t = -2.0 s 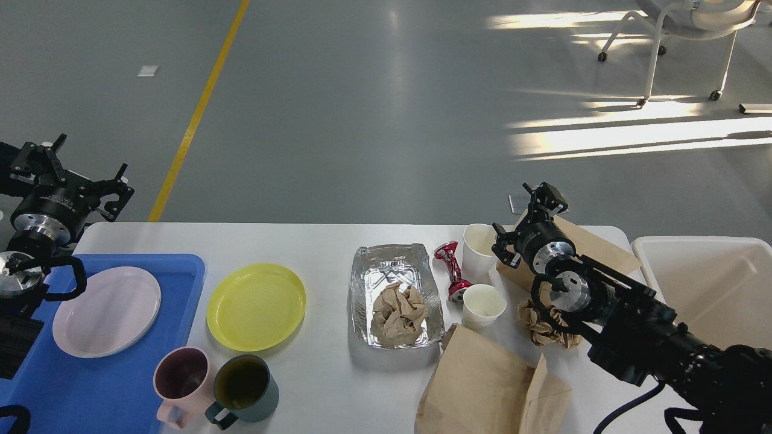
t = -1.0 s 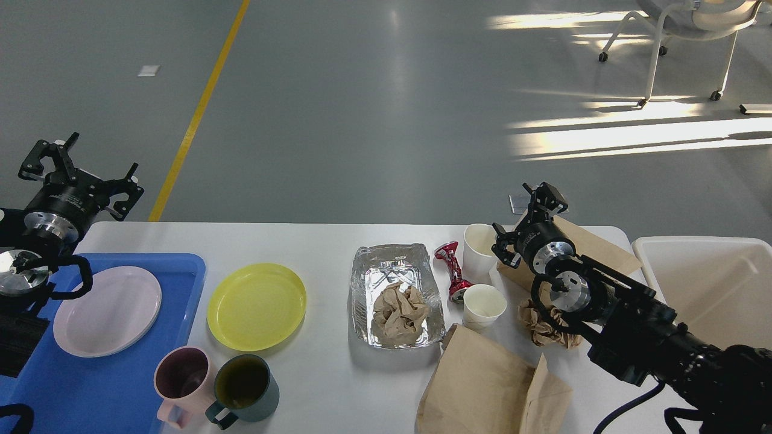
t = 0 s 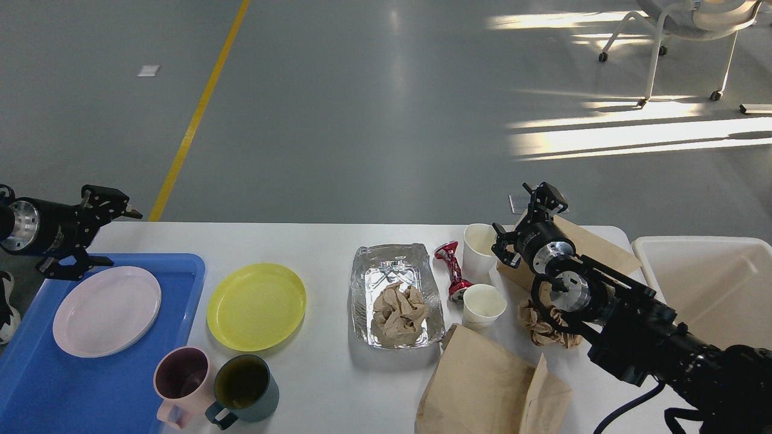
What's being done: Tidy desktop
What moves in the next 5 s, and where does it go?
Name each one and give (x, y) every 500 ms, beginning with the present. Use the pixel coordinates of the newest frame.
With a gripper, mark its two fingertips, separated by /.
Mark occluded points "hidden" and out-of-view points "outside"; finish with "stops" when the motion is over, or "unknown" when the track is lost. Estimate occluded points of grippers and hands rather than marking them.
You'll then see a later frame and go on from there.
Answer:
pink mug: (185, 385) (185, 385) (185, 385) (185, 385) (185, 385) (185, 385) (185, 385) (185, 385) (185, 385) (186, 385) (190, 369)
robot's left gripper: (134, 215)/(106, 257) (127, 205)/(87, 242) (135, 245)/(79, 265) (149, 297)/(89, 302) (158, 328)/(98, 332) (178, 347)/(119, 351) (166, 370)/(113, 374) (176, 374)/(146, 376) (170, 378)/(156, 379) (160, 378)/(160, 378) (163, 366)/(163, 366)

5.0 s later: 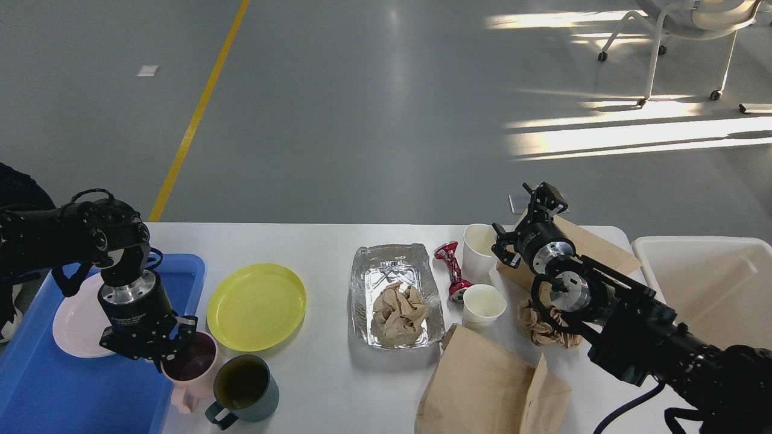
pink mug: (191, 369) (187, 367) (168, 335) (70, 338) (21, 368) (3, 391) (7, 398) (17, 401) (17, 406) stops
robot's left gripper: (164, 367)/(164, 367) (160, 370)/(160, 370) (140, 334)/(140, 334) (30, 347)/(30, 347) outside outside outside outside outside outside (122, 269)/(64, 283)

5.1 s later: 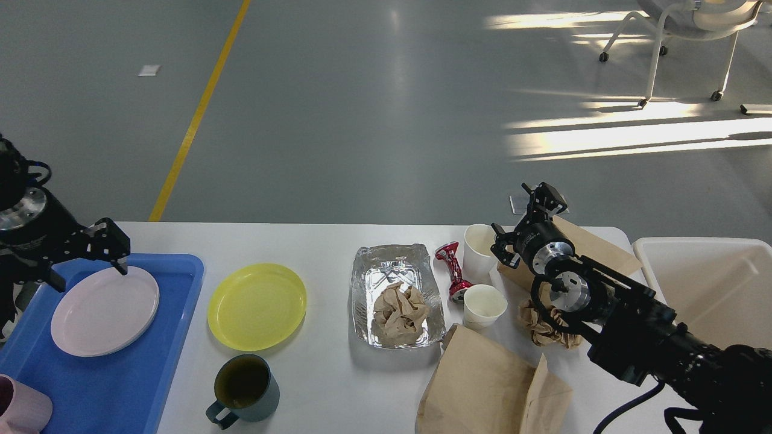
dark teal mug: (245, 389) (245, 389) (245, 389) (245, 389) (245, 389) (245, 389) (245, 389) (246, 385) (257, 348) (212, 309) (125, 339)
robot's left gripper: (138, 268)/(82, 281) (197, 280)/(141, 285) (240, 336)/(188, 331) (240, 362)/(188, 357) (241, 379)/(195, 374) (237, 381)/(206, 378) (226, 383)/(215, 381) (219, 379)/(219, 379) (234, 340)/(234, 340) (173, 307)/(173, 307) (80, 349)/(80, 349)

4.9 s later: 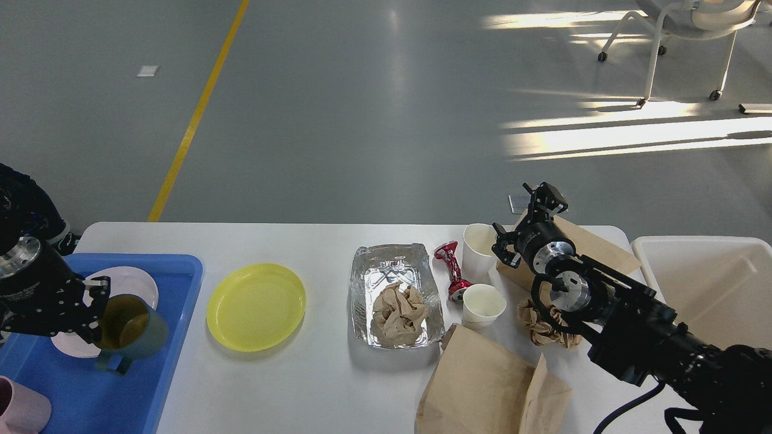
dark teal mug: (131, 330) (105, 366) (108, 378) (104, 388) stops
robot's left gripper: (93, 337)/(93, 337) (66, 374)/(66, 374) (72, 384)/(69, 385) (92, 378)/(43, 398) (80, 351)/(14, 371) (161, 306)/(104, 316) (224, 298)/(177, 304) (236, 323)/(192, 335) (228, 330)/(190, 341) (226, 328)/(195, 337) (220, 338)/(201, 344)

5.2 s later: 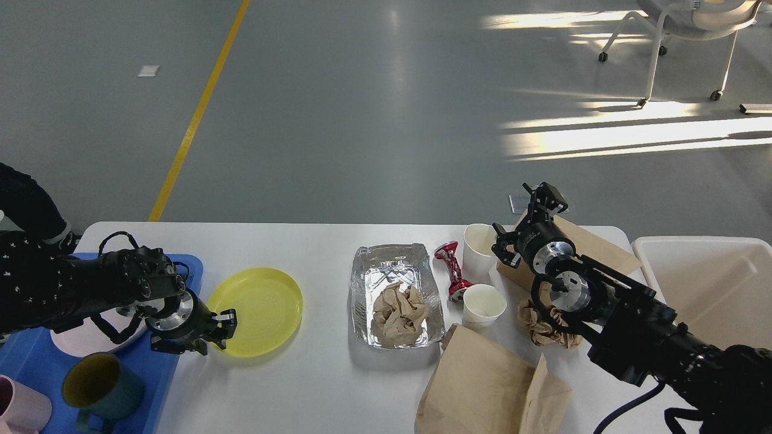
yellow plate: (253, 312) (254, 326) (258, 341) (227, 299) (160, 261) (98, 273) (85, 294) (88, 305) (101, 311) stops
robot's left gripper: (218, 343)/(204, 348) (211, 358)/(210, 358) (208, 358)/(208, 358) (176, 308)/(176, 308) (89, 274)/(89, 274) (21, 295)/(21, 295) (20, 326)/(20, 326) (29, 329)/(24, 334) (22, 291)/outside (13, 244)/outside (11, 179)/(14, 228)

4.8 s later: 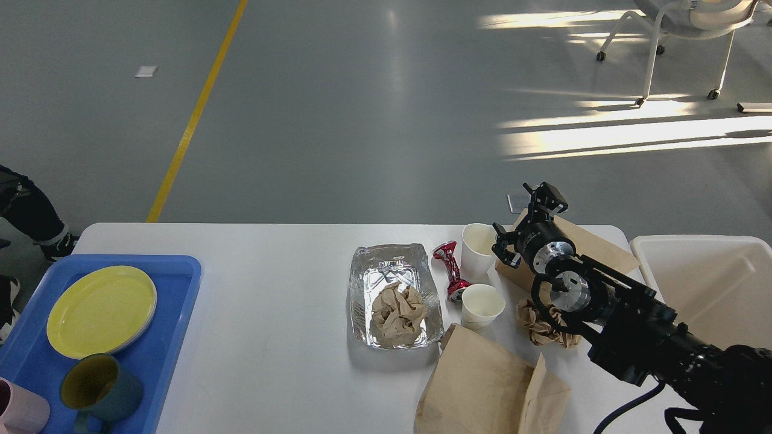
robot's left gripper: (19, 193)/(0, 240) outside/(18, 192) outside/(53, 179) (8, 128)/(70, 153) (50, 127)/(108, 151) (78, 156)/(132, 178) (91, 164)/(143, 186) (101, 178)/(153, 198) (90, 178)/(145, 194) stops

